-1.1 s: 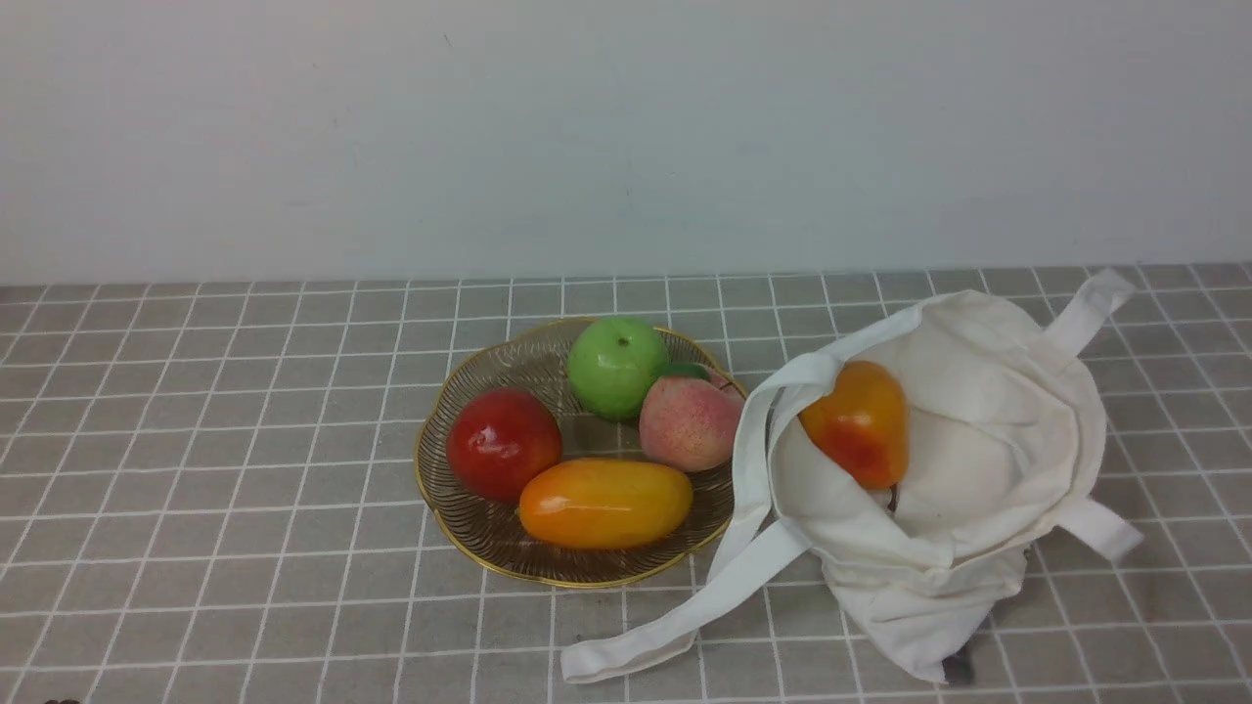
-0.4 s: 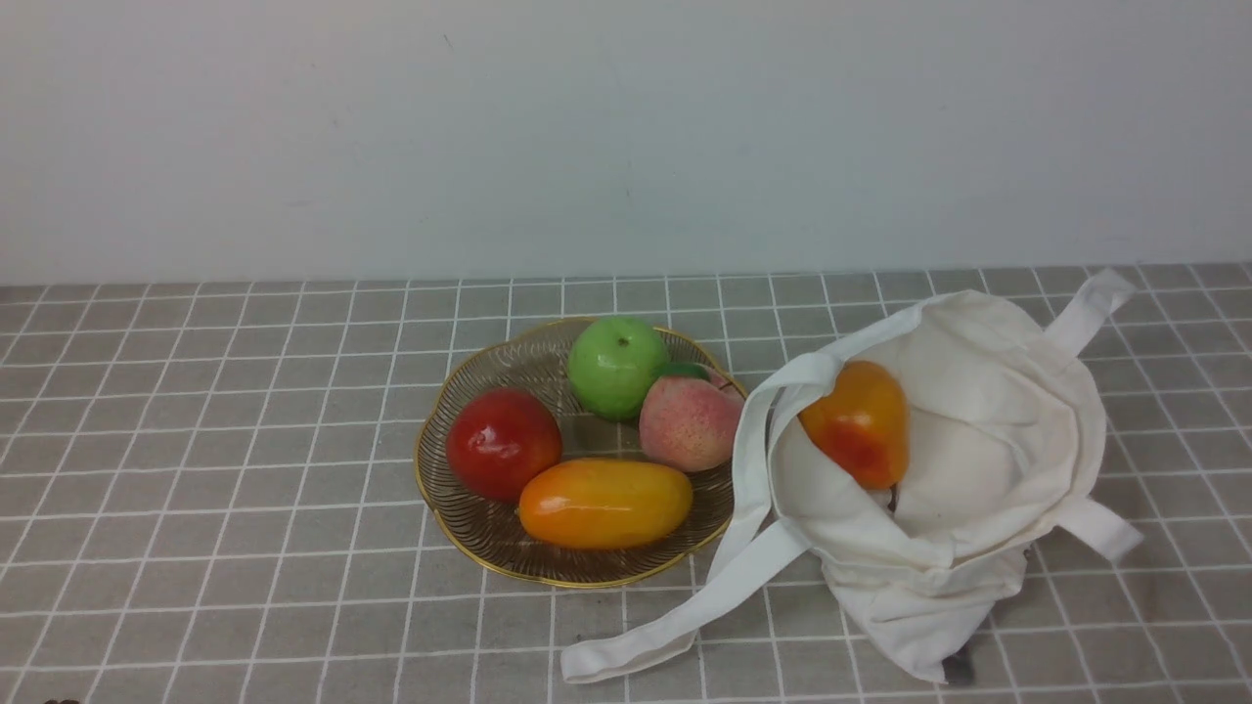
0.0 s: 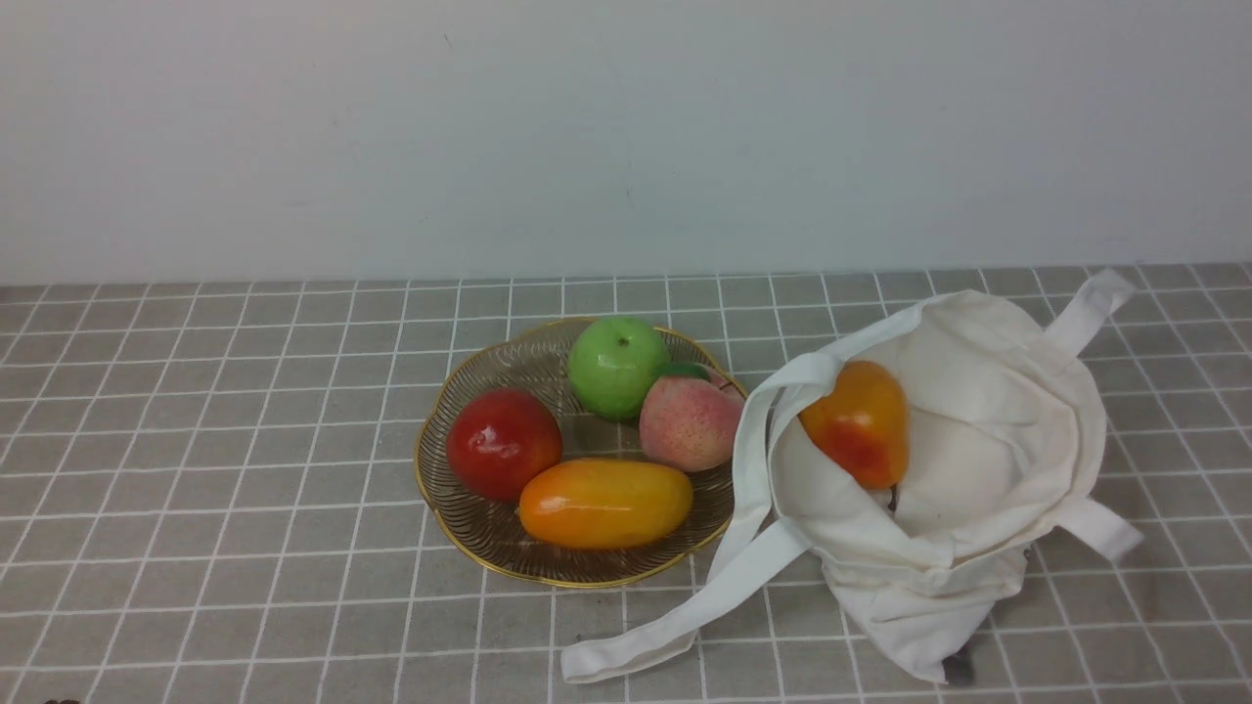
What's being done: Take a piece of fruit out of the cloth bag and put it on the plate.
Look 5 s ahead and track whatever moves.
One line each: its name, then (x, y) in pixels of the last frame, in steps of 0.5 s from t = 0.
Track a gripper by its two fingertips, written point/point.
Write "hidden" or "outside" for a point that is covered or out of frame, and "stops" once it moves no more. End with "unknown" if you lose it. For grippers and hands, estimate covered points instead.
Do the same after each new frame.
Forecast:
orange-red pear: (855, 424) (855, 424) (855, 424) (855, 424) (855, 424) (855, 424) (860, 413) (873, 416) (871, 427) (763, 396) (655, 364)
robot's right gripper: outside outside outside outside (1088, 564)/(1091, 564) (879, 415)/(946, 406) (821, 390)/(902, 389) (823, 402)/(895, 397) (904, 404)/(986, 387) (627, 364)/(699, 321) (614, 369)/(699, 332)

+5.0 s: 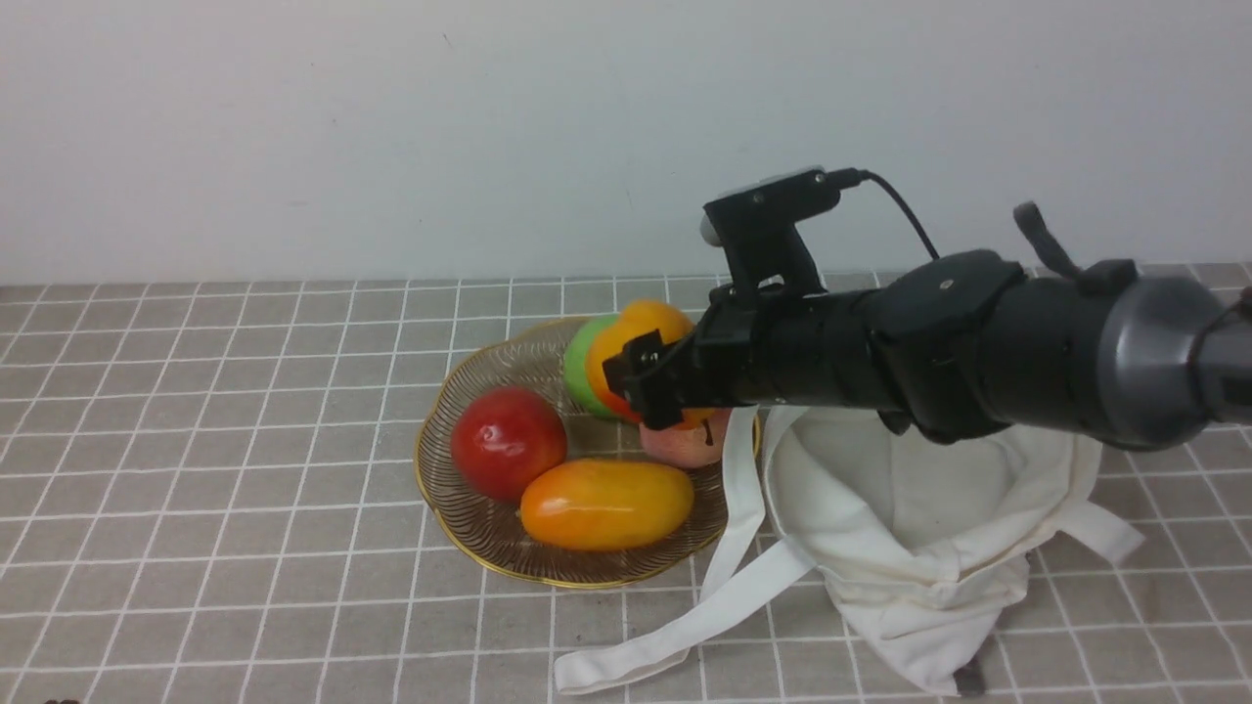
orange-red pear: (648, 362) (597, 420) (597, 434) stops
red apple: (509, 442) (483, 448) stops
yellow-orange mango: (604, 503) (601, 527) stops
robot's right gripper: (613, 370)/(699, 332) (598, 318)/(683, 266) (778, 313)/(789, 302) (1108, 390)/(1108, 390) (1126, 422)/(1126, 422) (1126, 420)/(1126, 420) (1160, 474)/(1160, 474) outside outside stops

